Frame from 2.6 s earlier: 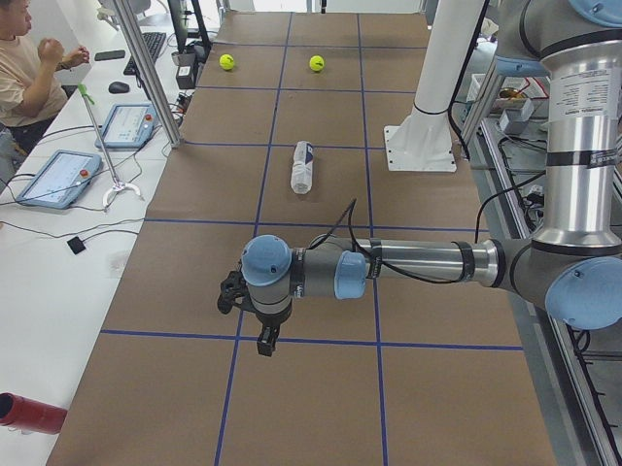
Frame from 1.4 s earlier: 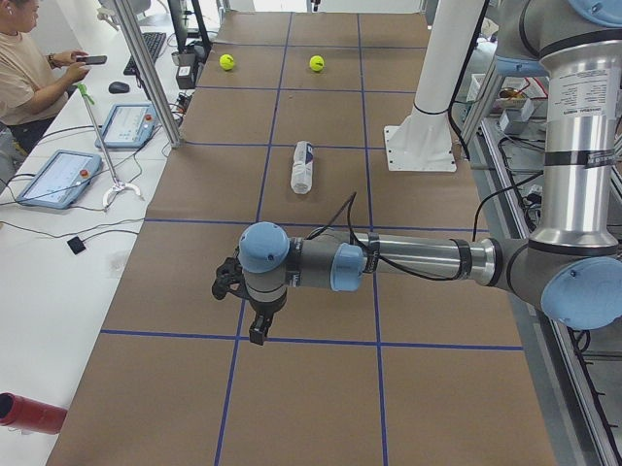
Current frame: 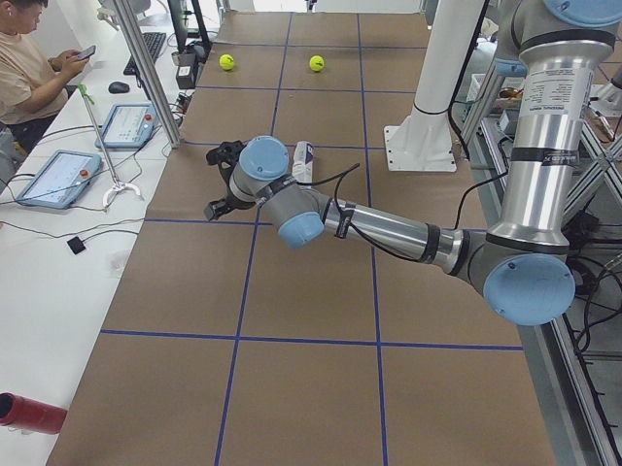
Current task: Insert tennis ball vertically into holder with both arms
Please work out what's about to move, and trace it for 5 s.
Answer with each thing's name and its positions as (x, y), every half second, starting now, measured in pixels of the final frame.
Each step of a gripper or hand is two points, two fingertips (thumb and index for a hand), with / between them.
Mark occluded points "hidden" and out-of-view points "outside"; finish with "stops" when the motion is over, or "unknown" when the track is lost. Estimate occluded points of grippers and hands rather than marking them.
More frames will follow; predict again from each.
hand on the left: (78, 57)/(88, 59) (77, 57)/(88, 59) (76, 57)/(87, 59) (75, 55)/(84, 58) (59, 70)/(66, 75) (41, 88)/(46, 94) (25, 103)/(28, 111) (57, 94)/(62, 100) (88, 84)/(96, 88) (114, 77)/(124, 79) (116, 79)/(126, 82)
hand on the right: (74, 56)/(81, 51) (74, 56)/(81, 51) (73, 56)/(79, 52) (69, 56)/(75, 53) (53, 68)/(58, 68) (36, 81)/(39, 86) (21, 92)/(23, 101) (49, 74)/(53, 79) (77, 55)/(84, 57) (103, 39)/(112, 39) (123, 34)/(132, 33)
robot's left gripper: (216, 215)/(247, 202) (234, 173)/(264, 166) (253, 140)/(280, 137) (272, 127)/(297, 123) (281, 125)/(304, 122) (280, 126)/(303, 125) (282, 135)/(304, 136) (288, 141)/(309, 141) (290, 144)/(312, 144) (293, 149)/(314, 149) (295, 153)/(316, 153)

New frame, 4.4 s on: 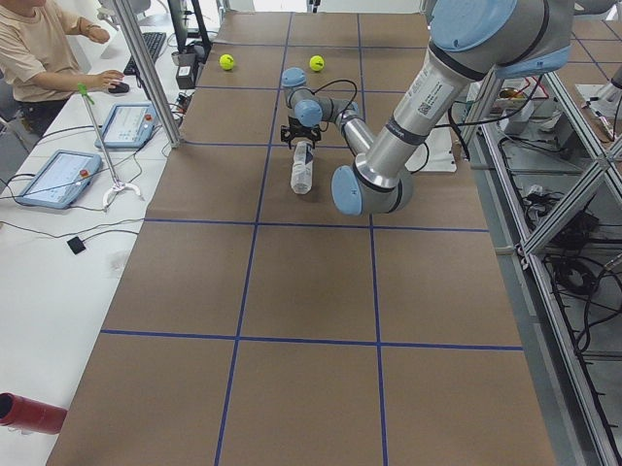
clear tennis ball can: (302, 167) (303, 167) (303, 167) (303, 161) (304, 147) (304, 135) hidden hidden (316, 103) (307, 105) (303, 111)
hand on the right: (99, 40)/(108, 40) (119, 35)/(128, 34) (139, 31)/(148, 29) (150, 28)/(160, 27) stops
robot's left gripper: (292, 148)/(314, 148) (295, 152)/(316, 152) (294, 156)/(315, 156) (295, 155)/(313, 155) (294, 140)/(312, 141) (294, 111)/(312, 112) (296, 90)/(314, 89) (301, 78)/(320, 77) (308, 74)/(326, 73) (293, 77)/(311, 73) (290, 95)/(307, 91)

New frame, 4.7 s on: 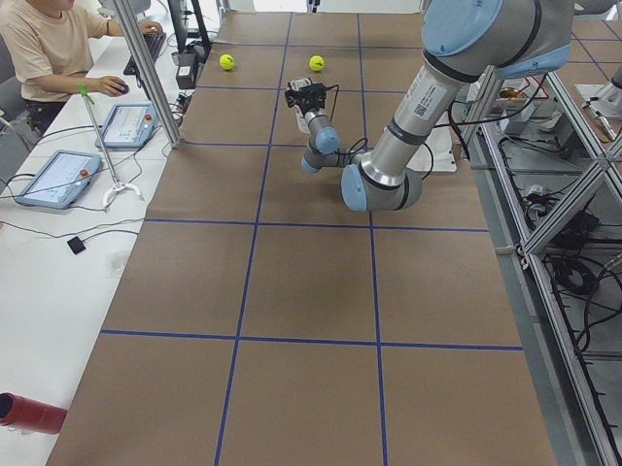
clear tennis ball can: (303, 106) (303, 114) (303, 121) stops
robot's left gripper: (290, 85)/(308, 81) (290, 98)/(307, 93) (290, 100)/(307, 95) stops
robot's right gripper: (316, 13)/(312, 5) (316, 13)/(312, 5) (315, 12)/(312, 5) (314, 12)/(312, 4) (314, 12)/(312, 4) (314, 12)/(312, 5) (313, 11)/(311, 4) (310, 19)/(311, 14) (309, 47)/(312, 40) (312, 61)/(314, 52) (315, 66)/(316, 57)

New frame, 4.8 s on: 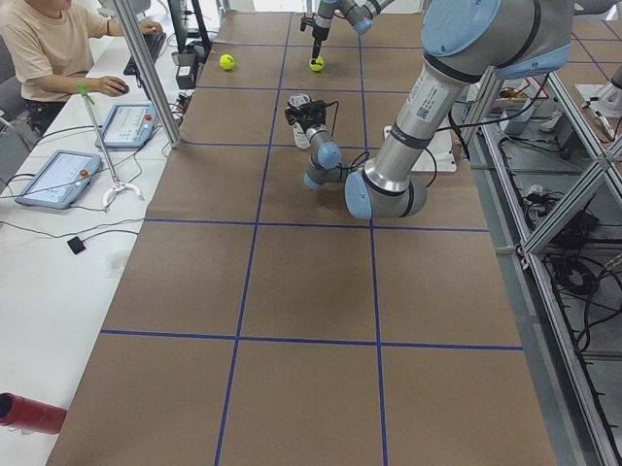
yellow tennis ball: (317, 63) (313, 63) (309, 62) (299, 59) (287, 55) (284, 59) (288, 68) (293, 77) (296, 86) (299, 95) (302, 105)
robot's right gripper: (314, 64)/(315, 56) (316, 67)/(317, 58) (313, 66)/(314, 60) (290, 64)/(292, 60) (274, 54)/(280, 53) (280, 58)/(289, 58) (291, 74)/(300, 72) (291, 79)/(300, 77) (290, 79)/(302, 76) (289, 77)/(302, 74) (281, 67)/(292, 61)

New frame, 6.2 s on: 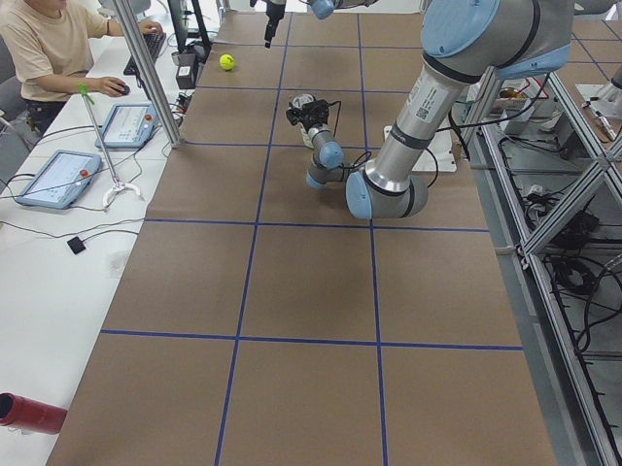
yellow tennis ball: (226, 62) (226, 62) (226, 62) (226, 62) (226, 62) (226, 62) (226, 60) (225, 53) (223, 45) (227, 40) (235, 37)
robot's right gripper: (268, 49)/(271, 39) (262, 47)/(263, 37) (244, 49)/(246, 38) (231, 55)/(235, 44) (225, 62)/(231, 52) (228, 67)/(233, 55) (230, 68)/(235, 56) (227, 64)/(231, 55) (225, 51)/(229, 44) (232, 45)/(236, 40) (243, 37)/(247, 32)

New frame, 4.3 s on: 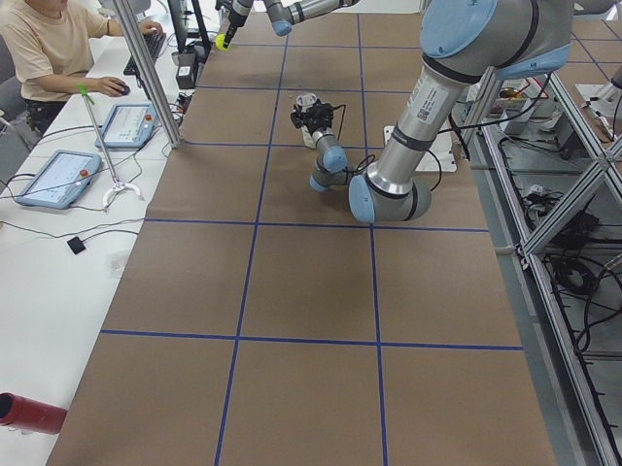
yellow tennis ball: (223, 42) (231, 38) (240, 35) (252, 38) (265, 43) (284, 60) (295, 71) (304, 80) (305, 83) (311, 119) (312, 123)
robot's right gripper: (227, 48)/(231, 41) (238, 40)/(242, 35) (246, 38)/(250, 33) (250, 42)/(254, 38) (268, 47)/(272, 43) (287, 63)/(291, 59) (301, 77)/(305, 73) (308, 83)/(312, 79) stops

